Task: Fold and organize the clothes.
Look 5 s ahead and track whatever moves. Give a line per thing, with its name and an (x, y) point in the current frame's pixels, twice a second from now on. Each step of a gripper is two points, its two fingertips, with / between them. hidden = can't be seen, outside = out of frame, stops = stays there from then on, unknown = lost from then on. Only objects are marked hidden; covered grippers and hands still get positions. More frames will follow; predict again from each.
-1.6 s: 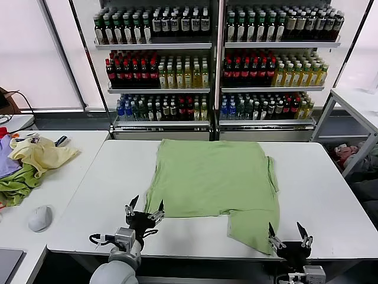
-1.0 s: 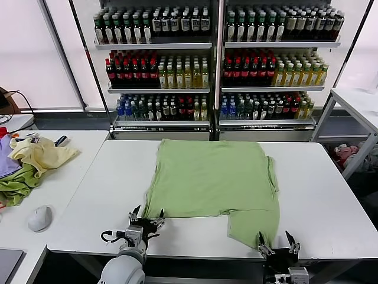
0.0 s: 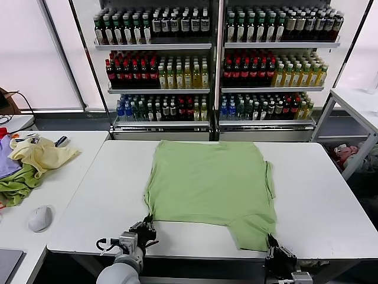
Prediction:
light green shirt: (211, 187) (211, 181) (211, 176) (210, 170) (210, 171) (210, 171) (210, 171) (209, 173) (212, 183) (213, 200) (212, 201)
robot's left gripper: (151, 218)/(153, 218) (152, 203)/(153, 204) (156, 189)/(158, 190) (157, 179)/(158, 180) (143, 180)/(157, 183) (140, 186)/(159, 190) (147, 189)/(154, 191) (150, 195)/(151, 195) (151, 211)/(152, 211) (140, 224)/(145, 225) (127, 201)/(147, 204)
robot's right gripper: (272, 227)/(270, 227) (279, 199)/(276, 199) (274, 176)/(272, 177) (266, 172)/(263, 173) (273, 178)/(257, 180) (281, 190)/(259, 191) (269, 197)/(261, 198) (269, 201)/(266, 201) (275, 215)/(273, 215) (288, 211)/(275, 212) (282, 184)/(258, 186)

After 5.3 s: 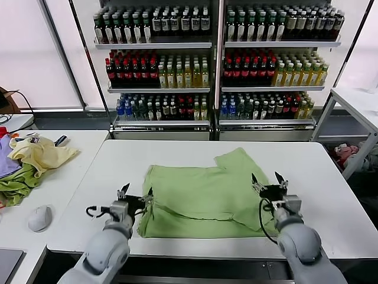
light green shirt: (211, 201) (210, 201) (209, 201) (208, 200) (207, 200) (206, 199) (210, 201) (212, 208) (213, 211) (213, 212) (201, 212)
robot's left gripper: (131, 180)/(154, 183) (141, 162)/(161, 165) (146, 165)/(165, 168) (153, 170)/(161, 171) (156, 171)/(157, 171) (153, 164)/(154, 164) (154, 171)/(156, 171) (157, 188)/(158, 188) (150, 197)/(159, 198) (137, 203)/(159, 203) (138, 210)/(153, 210)
robot's right gripper: (269, 168)/(247, 169) (257, 154)/(238, 156) (254, 154)/(236, 155) (247, 160)/(239, 160) (241, 161)/(240, 161) (245, 155)/(243, 155) (259, 160)/(258, 160) (270, 181)/(268, 181) (279, 190)/(266, 190) (287, 199)/(263, 200) (286, 199)/(262, 200)

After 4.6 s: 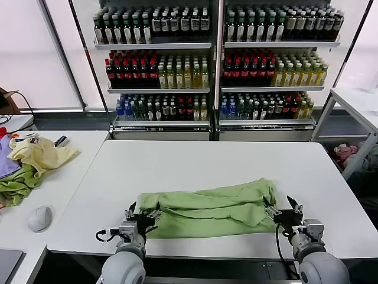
light green shirt: (213, 212) (199, 212) (185, 211) (168, 209) (169, 207) (179, 206) (183, 206) stops
robot's left gripper: (136, 205)/(159, 205) (139, 211)/(151, 210) (129, 211)/(131, 211) (89, 191)/(92, 190) (132, 182)/(134, 181) (176, 187)/(178, 186) (200, 188)/(205, 187) (190, 186)/(207, 181) (151, 196)/(173, 193) (147, 203)/(164, 202) (154, 205)/(158, 205)
robot's right gripper: (287, 200)/(263, 201) (286, 199)/(262, 200) (285, 196)/(261, 198) (283, 193)/(259, 195) (284, 192)/(260, 195) (284, 192)/(259, 194) (282, 190)/(258, 193) (279, 189)/(255, 191) (278, 186)/(254, 189) (279, 185)/(255, 188) (280, 183)/(256, 186)

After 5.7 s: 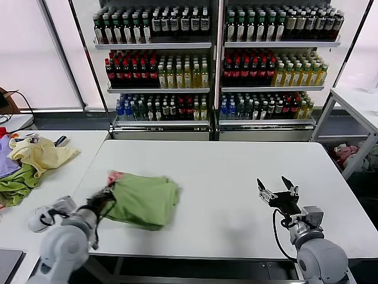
light green shirt: (142, 199) (93, 185) (133, 189) (166, 194) (173, 196) (173, 196) (181, 193) (195, 188) (208, 185) stops
robot's left gripper: (112, 183)/(114, 182) (90, 157)/(91, 156) (159, 178)/(161, 178) (192, 180)/(199, 181) (168, 174)/(189, 175) (109, 181)/(135, 178) (88, 189)/(117, 185) (85, 192)/(115, 187) (94, 193)/(124, 190) (102, 190)/(132, 188) (105, 189)/(134, 188)
robot's right gripper: (281, 180)/(257, 182) (283, 178)/(258, 181) (287, 177)/(262, 180) (286, 175)/(261, 178) (262, 178)/(239, 181) (220, 187)/(199, 191) (204, 194)/(191, 197) (218, 184)/(215, 184) (242, 177)/(232, 179) (267, 176)/(244, 182) (279, 181)/(252, 186)

